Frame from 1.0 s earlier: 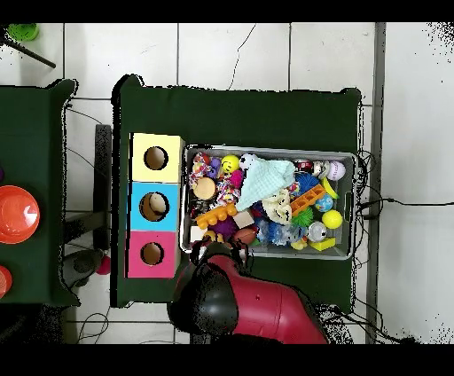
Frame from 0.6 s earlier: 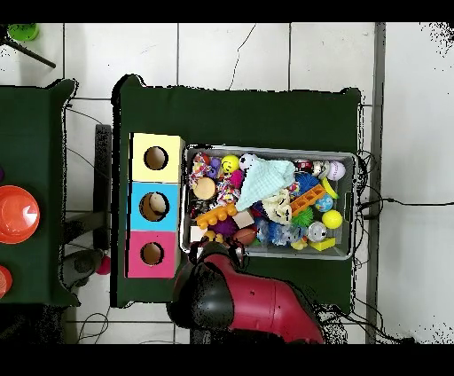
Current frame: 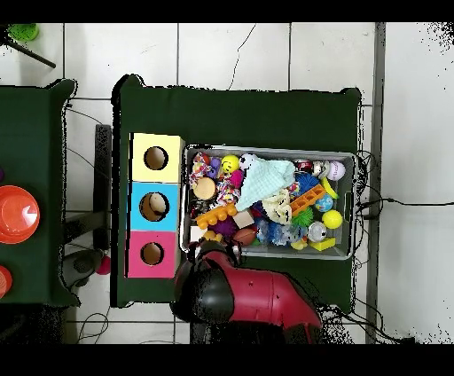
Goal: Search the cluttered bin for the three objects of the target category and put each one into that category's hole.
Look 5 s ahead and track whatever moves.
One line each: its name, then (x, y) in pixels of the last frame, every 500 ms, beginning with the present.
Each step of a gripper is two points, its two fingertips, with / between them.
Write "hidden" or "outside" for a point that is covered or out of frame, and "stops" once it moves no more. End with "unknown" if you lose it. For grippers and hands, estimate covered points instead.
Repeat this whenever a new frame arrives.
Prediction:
gripper: (211, 238)/(227, 237) (210, 238)/(225, 235) (204, 241)/(219, 237) (201, 243)/(214, 238) (199, 243)/(212, 238) (201, 244)/(214, 239) (207, 242)/(220, 237) (209, 236)/(222, 231) (211, 235)/(223, 230) (213, 236)/(225, 231) (214, 236)/(227, 231)

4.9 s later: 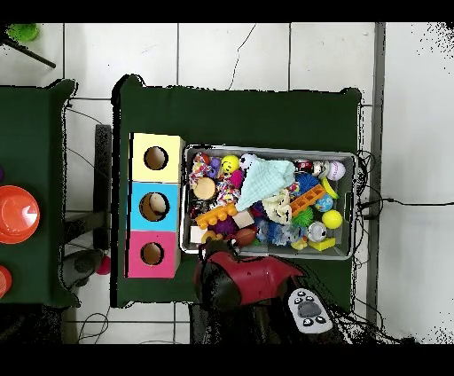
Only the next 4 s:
gripper: (214, 236)/(226, 231) (218, 234)/(231, 230) (219, 235)/(232, 231) (210, 237)/(223, 233) (198, 242)/(211, 237) (198, 246)/(210, 241) (201, 245)/(213, 241) (204, 244)/(216, 240) (208, 243)/(220, 238)

